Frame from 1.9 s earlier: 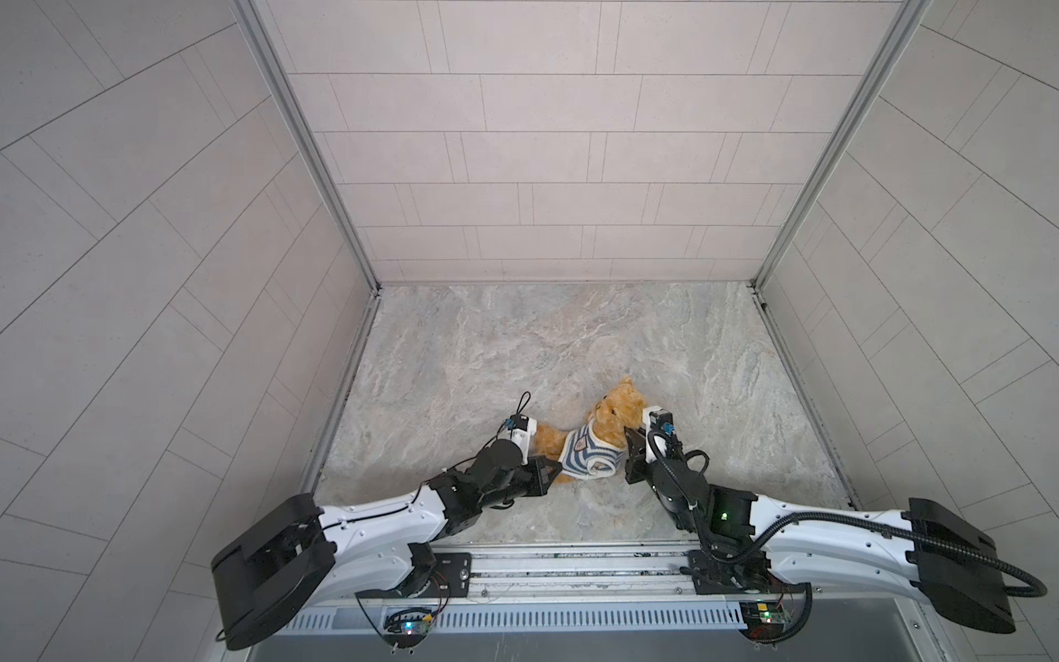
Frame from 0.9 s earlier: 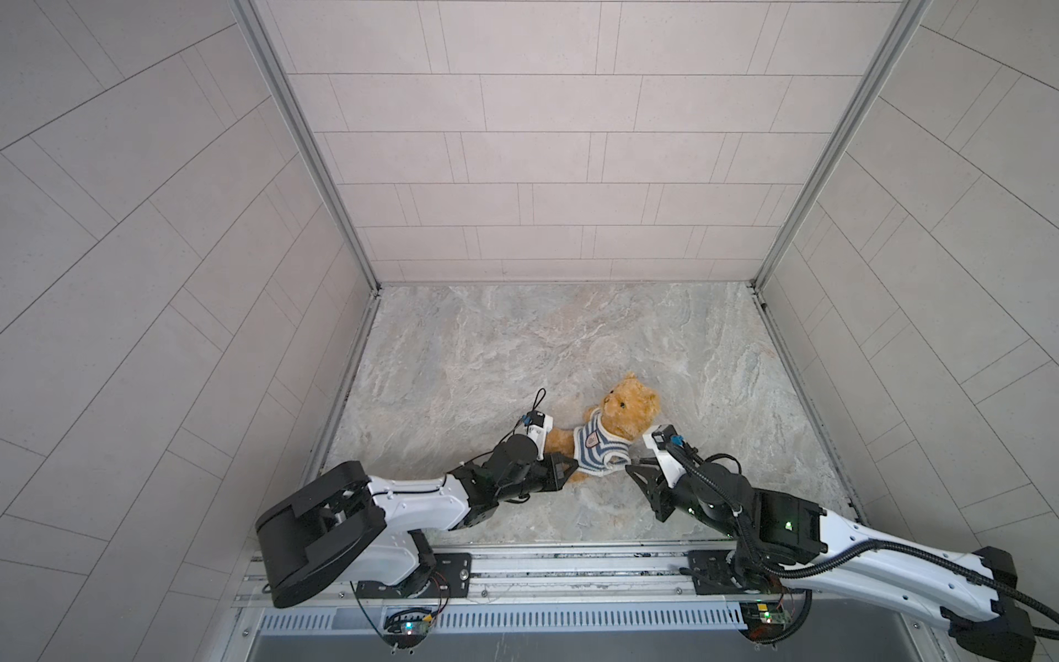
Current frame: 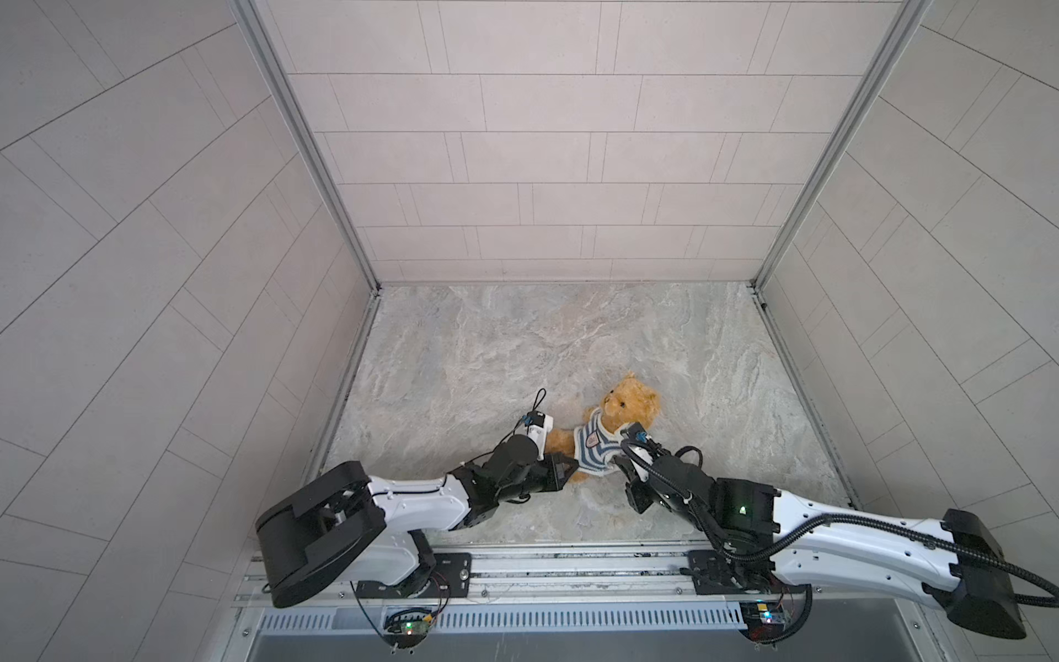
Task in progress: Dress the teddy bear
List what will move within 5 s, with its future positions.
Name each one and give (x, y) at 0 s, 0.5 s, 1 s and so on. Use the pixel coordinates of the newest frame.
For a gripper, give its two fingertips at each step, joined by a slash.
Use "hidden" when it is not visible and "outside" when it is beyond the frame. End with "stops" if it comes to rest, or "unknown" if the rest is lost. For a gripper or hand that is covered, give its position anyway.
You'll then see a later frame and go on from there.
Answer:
brown teddy bear: (604, 430) (603, 430) (600, 428) (598, 426) (599, 427) (600, 437) (601, 450) (599, 455) stops
blue and white striped sweater: (601, 445) (599, 444) (599, 442) (595, 439) (595, 440) (591, 449) (584, 460) stops
left gripper: (579, 460)/(579, 467) (580, 460)/(580, 467) (581, 460)/(581, 467) (581, 459)/(581, 465) (577, 456)/(577, 462) (566, 453)/(566, 460) (554, 450)/(554, 457) (557, 452)/(557, 459) (560, 453)/(560, 460) stops
right gripper: (614, 458)/(629, 449) (610, 458)/(623, 447) (606, 453)/(617, 445) (607, 448)/(616, 441) (610, 448)/(617, 444) (607, 456)/(614, 453) (602, 465)/(609, 462) (594, 464)/(601, 461) (586, 468)/(594, 463) (580, 481)/(592, 471) (578, 481)/(590, 472)

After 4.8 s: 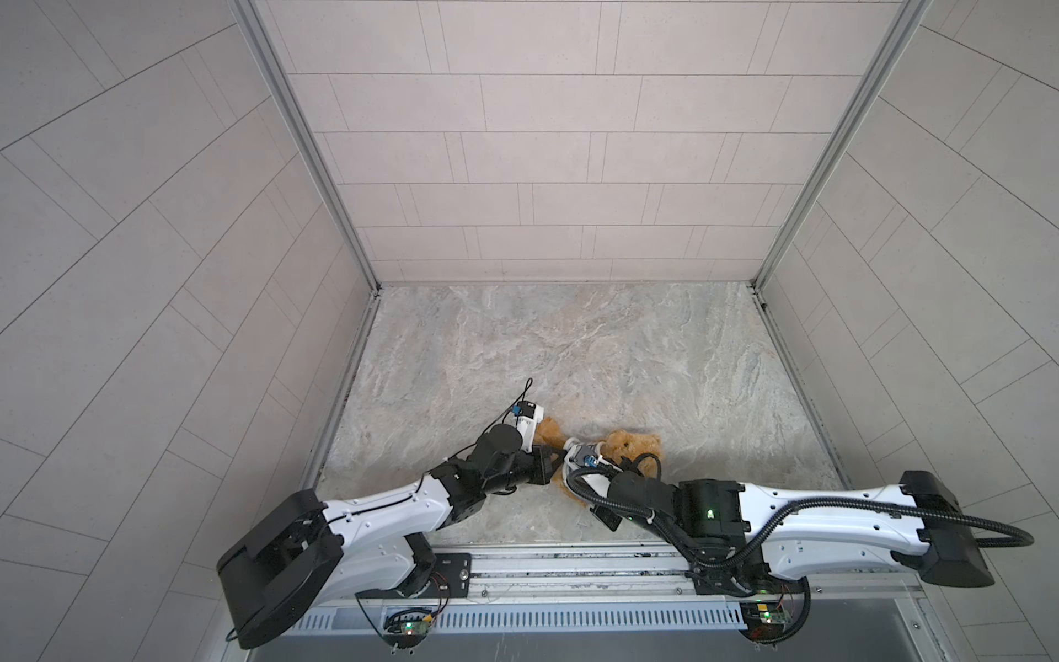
right gripper: (579, 482)/(591, 472) (577, 481)/(589, 472) (581, 479)/(591, 470) (593, 475)/(601, 466) (592, 477)/(602, 467) (582, 480)/(592, 472) (579, 482)/(588, 475) (591, 475)/(598, 470) (592, 464)/(598, 461) (588, 454)/(595, 453) (584, 452)/(591, 450)

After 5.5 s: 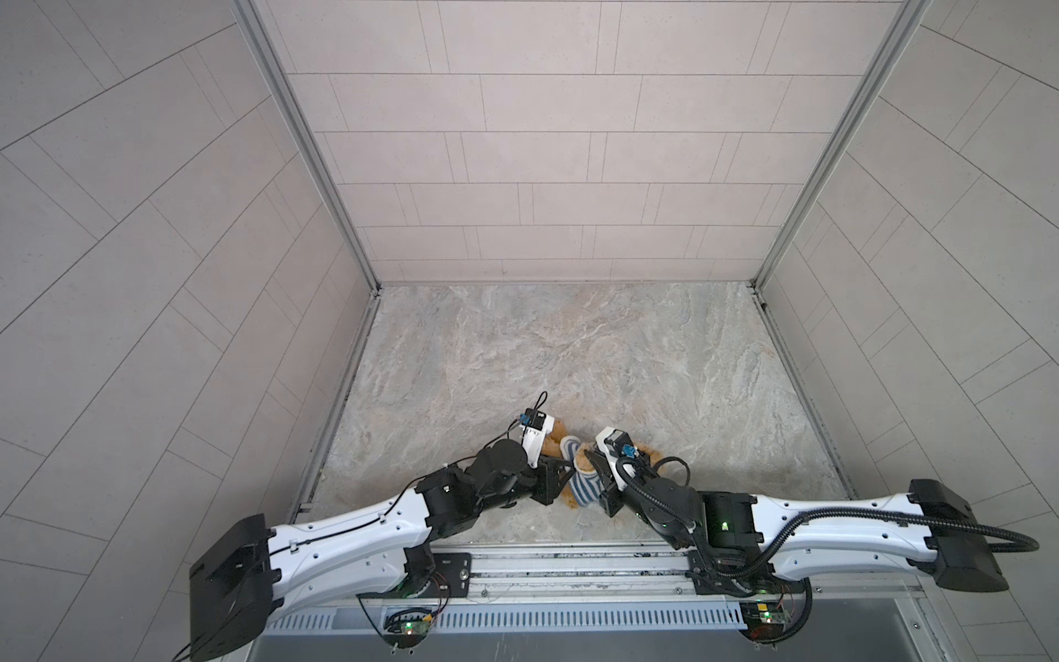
left gripper: (574, 465)/(574, 472) (565, 459)/(565, 466) (556, 453)/(556, 460) (557, 456)/(557, 463) (555, 453)/(555, 459) (556, 450)/(556, 457) (558, 450)/(558, 456) (557, 449)/(557, 455) (555, 449)/(555, 456) (549, 451)/(549, 458) (556, 444)/(555, 453)
right gripper: (584, 452)/(591, 450) (599, 449)/(606, 447) (614, 445)/(622, 444) (605, 447)/(618, 444) (594, 479)/(613, 474) (587, 506)/(602, 494) (584, 519)/(600, 506) (588, 523)/(604, 509) (597, 517)/(611, 504) (611, 470)/(620, 467) (630, 426)/(637, 427)

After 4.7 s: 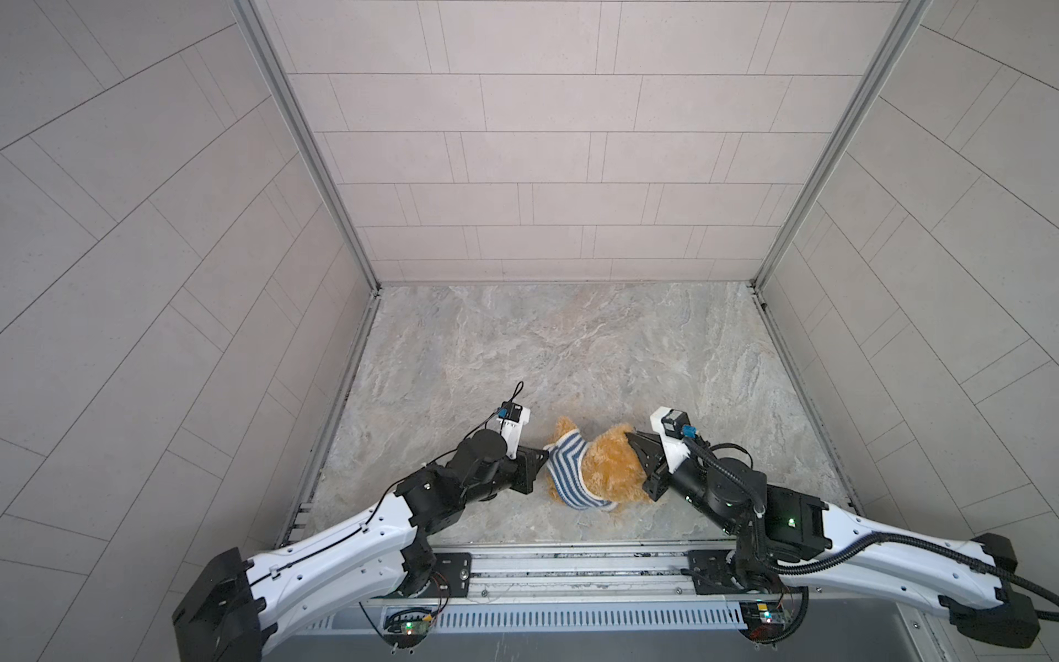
right gripper: (625, 434)/(632, 434) (634, 420)/(640, 422) (635, 425)/(642, 425) (637, 428)/(644, 428) (638, 432)/(645, 432) (642, 435)/(649, 435) (641, 439)/(648, 440) (631, 446)/(640, 446) (618, 456)/(628, 453) (606, 466)/(615, 461) (600, 469)/(610, 463)

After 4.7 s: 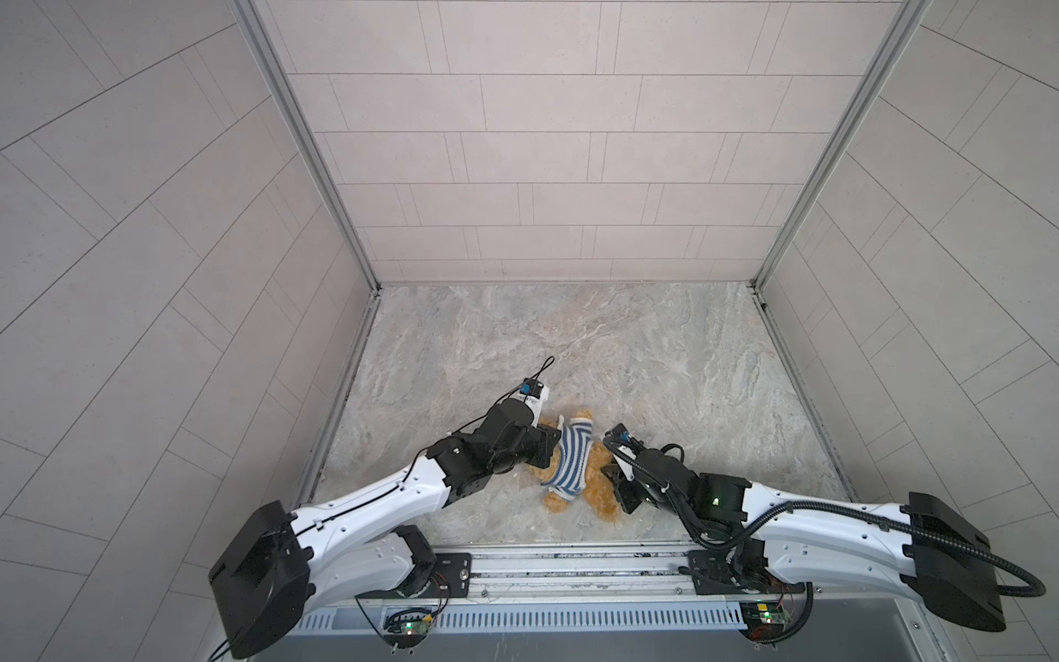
left gripper: (561, 430)/(559, 439) (560, 449)/(557, 462) (559, 463)/(556, 478) (558, 461)/(557, 470) (546, 457)/(546, 463) (548, 458)/(546, 465) (539, 452)/(538, 458) (551, 457)/(548, 468) (553, 465)/(550, 475) (544, 466)/(542, 472) (535, 466)/(533, 473)

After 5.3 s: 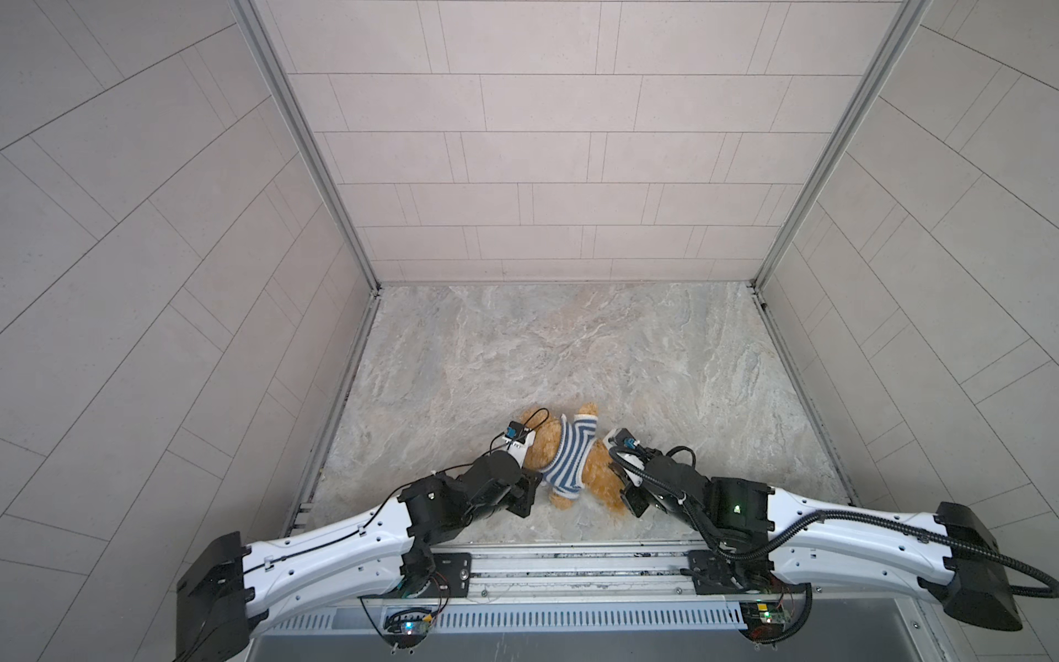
blue and white striped sweater: (569, 455) (564, 462) (559, 467) (557, 466) (554, 465) (554, 465) (558, 462) (559, 458) (557, 463) (556, 468) (554, 472)
left gripper: (541, 473)/(539, 480) (545, 457)/(542, 465) (546, 443)/(543, 453) (538, 443)/(535, 451) (530, 442)/(527, 450) (525, 442)/(523, 449) (533, 443)/(532, 450) (537, 441)/(534, 449) (541, 436)/(538, 444) (545, 431)/(542, 438) (548, 427)/(546, 434)

